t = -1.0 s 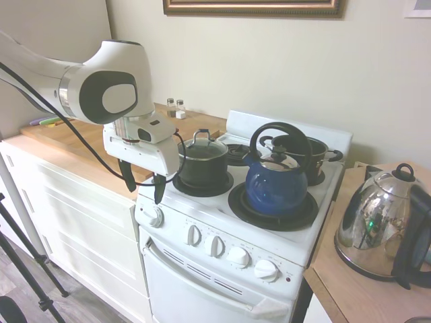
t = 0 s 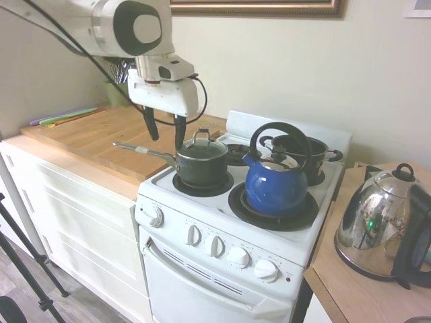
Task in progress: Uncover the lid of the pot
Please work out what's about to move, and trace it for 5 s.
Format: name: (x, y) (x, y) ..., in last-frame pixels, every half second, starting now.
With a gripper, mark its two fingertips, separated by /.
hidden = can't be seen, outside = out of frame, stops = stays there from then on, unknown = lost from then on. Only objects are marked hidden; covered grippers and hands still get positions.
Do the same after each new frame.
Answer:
glass pot lid: (201, 147) (201, 147) (201, 147) (201, 147) (201, 147) (200, 143) (176, 110) (152, 120) (138, 135) (142, 149) (138, 156)
gripper: (188, 148)/(174, 144) (206, 143)/(195, 139) (210, 143)/(199, 139) (208, 143)/(201, 141) (206, 143)/(203, 143) (205, 141)/(205, 141) (190, 121)/(190, 121) (167, 122)/(167, 122) (161, 136)/(161, 136) (164, 146)/(164, 146) (161, 152)/(161, 152)

